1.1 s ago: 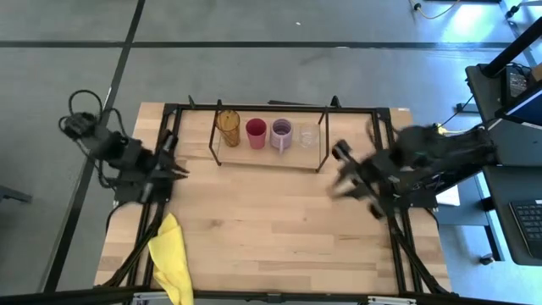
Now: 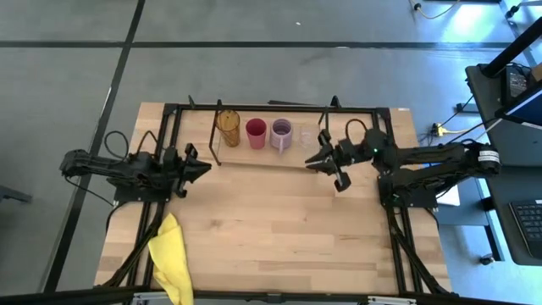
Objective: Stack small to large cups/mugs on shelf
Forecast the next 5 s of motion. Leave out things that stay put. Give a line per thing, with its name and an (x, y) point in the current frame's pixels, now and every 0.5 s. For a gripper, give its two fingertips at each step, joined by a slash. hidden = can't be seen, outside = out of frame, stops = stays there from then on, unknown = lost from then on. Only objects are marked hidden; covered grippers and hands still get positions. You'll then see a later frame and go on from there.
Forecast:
robot's right gripper: (306, 164)/(305, 160) (310, 181)/(308, 178) (323, 164)/(321, 160) (344, 137)/(343, 133) (359, 156)/(358, 153) (364, 165)/(362, 161) (344, 180)/(343, 177) (340, 196)/(339, 194) stops

